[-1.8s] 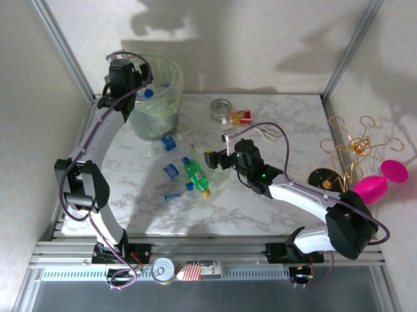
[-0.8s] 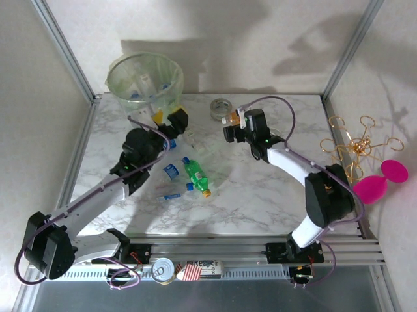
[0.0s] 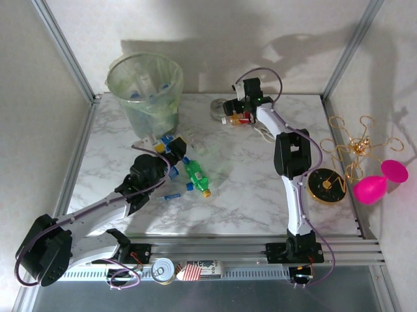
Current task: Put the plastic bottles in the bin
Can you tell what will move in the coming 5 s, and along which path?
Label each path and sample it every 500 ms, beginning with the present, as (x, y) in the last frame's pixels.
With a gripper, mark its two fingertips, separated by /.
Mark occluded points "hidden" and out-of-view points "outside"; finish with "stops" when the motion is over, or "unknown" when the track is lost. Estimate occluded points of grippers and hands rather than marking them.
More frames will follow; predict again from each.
orange drink bottle with red label: (238, 118) (234, 125) (230, 129) (228, 130) (224, 131) (213, 133) (204, 141) (199, 144) (199, 144) (172, 102) (132, 77)
robot's left gripper: (163, 144)/(180, 137) (164, 144)/(181, 137) (164, 144)/(181, 137) (164, 143)/(180, 136) (165, 144)/(181, 136) (182, 140)/(196, 134) (189, 141)/(203, 133) (194, 138)/(203, 132) (194, 134)/(202, 129) (168, 90)/(178, 85) (113, 62)/(126, 55)
robot's right gripper: (227, 108)/(245, 102) (225, 120)/(242, 115) (225, 131)/(242, 127) (223, 139)/(237, 134) (225, 141)/(235, 137) (208, 145)/(217, 139) (196, 154)/(205, 146) (193, 157)/(201, 149) (192, 159)/(203, 148) (197, 156)/(212, 143) (202, 152)/(220, 143)

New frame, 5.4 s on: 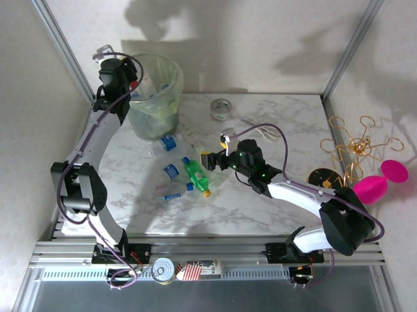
orange drink bottle with red label: (126, 78) (129, 87) (130, 94) stops
green bottle with yellow cap: (197, 177) (197, 177) (197, 177) (197, 177) (197, 177) (199, 174) (201, 165) (197, 150) (195, 150) (183, 135) (158, 101)
robot's left gripper: (111, 66)/(124, 60) (109, 71)/(133, 61) (112, 71)/(136, 60) (158, 131)/(176, 124) (158, 150)/(172, 141) (156, 148)/(170, 138) (162, 148)/(174, 138) (180, 144)/(192, 136) (190, 142)/(199, 136) (188, 134)/(196, 129) (156, 79)/(167, 73)
robot's right gripper: (202, 154)/(220, 144) (203, 154)/(221, 145) (200, 156)/(219, 148) (195, 166)/(211, 159) (194, 186)/(208, 179) (196, 184)/(208, 178) (199, 178)/(208, 172) (192, 162)/(201, 155) (189, 165)/(196, 158) (189, 166)/(201, 154) (198, 165)/(214, 151)

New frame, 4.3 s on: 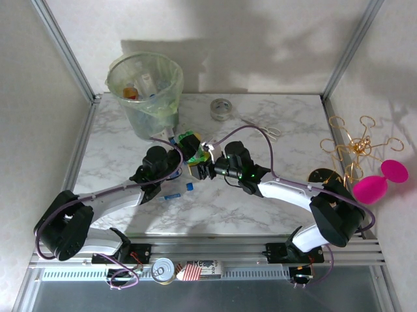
green bottle with yellow cap: (194, 148) (168, 115) (143, 81) (130, 66) (134, 77) (139, 88) stops
slim clear bottle with blue cap: (172, 192) (172, 192) (172, 192) (172, 192) (172, 192) (172, 192) (172, 192) (172, 192) (177, 193) (180, 194) (179, 181)
robot's left gripper: (191, 140)/(198, 136) (170, 103)/(179, 98) (126, 55)/(139, 47) (118, 64)/(130, 53) (115, 63)/(132, 48) (110, 91)/(129, 79) (141, 158)/(158, 149) (147, 179)/(165, 171) (158, 191)/(178, 187) (169, 198)/(190, 197) (174, 196)/(190, 199)
robot's right gripper: (189, 166)/(198, 156) (194, 165)/(209, 150) (201, 161)/(218, 149) (202, 163)/(220, 152) (203, 164)/(221, 154) (202, 164)/(220, 154) (200, 160)/(219, 153) (199, 158)/(218, 152) (200, 157)/(219, 151) (201, 158)/(219, 152) (204, 157)/(223, 151)

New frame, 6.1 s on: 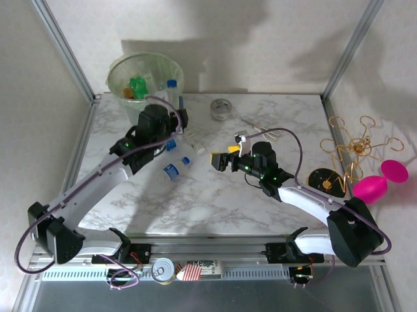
slim clear bottle with blue cap: (173, 106) (165, 70) (163, 77) (163, 82) stops
square clear bottle with white cap: (191, 138) (191, 138) (191, 138) (191, 138) (191, 138) (191, 138) (194, 138) (200, 138) (198, 137) (193, 143) (180, 123)
robot's left gripper: (171, 112)/(183, 111) (150, 63)/(163, 61) (156, 73)/(167, 70) (148, 70)/(171, 64) (146, 90)/(168, 84) (150, 140)/(167, 132) (143, 150)/(157, 140) (145, 149)/(157, 139) (163, 149)/(174, 140) (180, 142)/(192, 132) (186, 139)/(193, 133)
robot's right gripper: (212, 155)/(228, 149) (211, 156)/(227, 150) (212, 157)/(227, 151) (212, 157)/(227, 151) (206, 155)/(222, 151) (192, 149)/(208, 143) (191, 144)/(202, 140) (196, 149)/(203, 146) (199, 152)/(205, 149) (191, 162)/(196, 158) (192, 165)/(196, 160)

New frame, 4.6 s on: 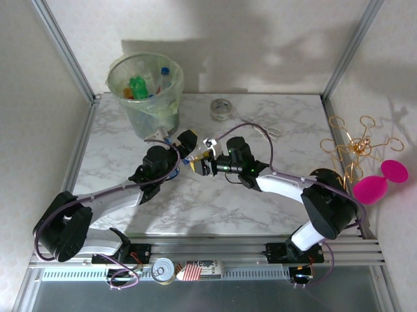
square clear bottle with white cap: (192, 144) (177, 117) (162, 90) (151, 69) (151, 75) (151, 82) (152, 86) stops
robot's left gripper: (181, 141)/(193, 132) (186, 138)/(193, 133) (175, 101)/(184, 96) (142, 50)/(153, 43) (144, 60)/(154, 52) (134, 69)/(150, 54) (113, 85)/(131, 73) (147, 141)/(164, 133) (157, 161)/(177, 156) (167, 175)/(187, 173) (169, 174)/(187, 174)
robot's right gripper: (191, 164)/(196, 159) (191, 165)/(197, 159) (196, 160)/(211, 148) (201, 158)/(217, 147) (201, 161)/(217, 153) (202, 163)/(219, 154) (198, 163)/(214, 155) (199, 159)/(217, 154) (204, 160)/(223, 158) (209, 163)/(228, 162) (210, 162)/(228, 162)

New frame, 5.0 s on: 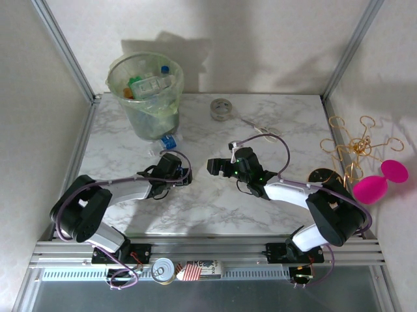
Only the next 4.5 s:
bottle with blue label and blue cap: (175, 171) (176, 168) (177, 127) (134, 66) (127, 66) (122, 68) (121, 76) (120, 81) stops
robot's left gripper: (169, 174)/(187, 174) (172, 173)/(184, 173) (172, 134)/(185, 133) (132, 77)/(147, 73) (110, 63)/(123, 57) (120, 76)/(133, 72) (116, 76)/(138, 70) (110, 63)/(134, 55) (123, 111)/(144, 103) (132, 153)/(150, 143)
robot's right gripper: (210, 162)/(228, 162) (210, 161)/(229, 161) (205, 159)/(221, 155) (202, 160)/(217, 154) (203, 159)/(218, 152) (205, 160)/(220, 153) (205, 160)/(220, 153) (205, 160)/(220, 153) (204, 161)/(219, 154) (202, 163)/(217, 157)

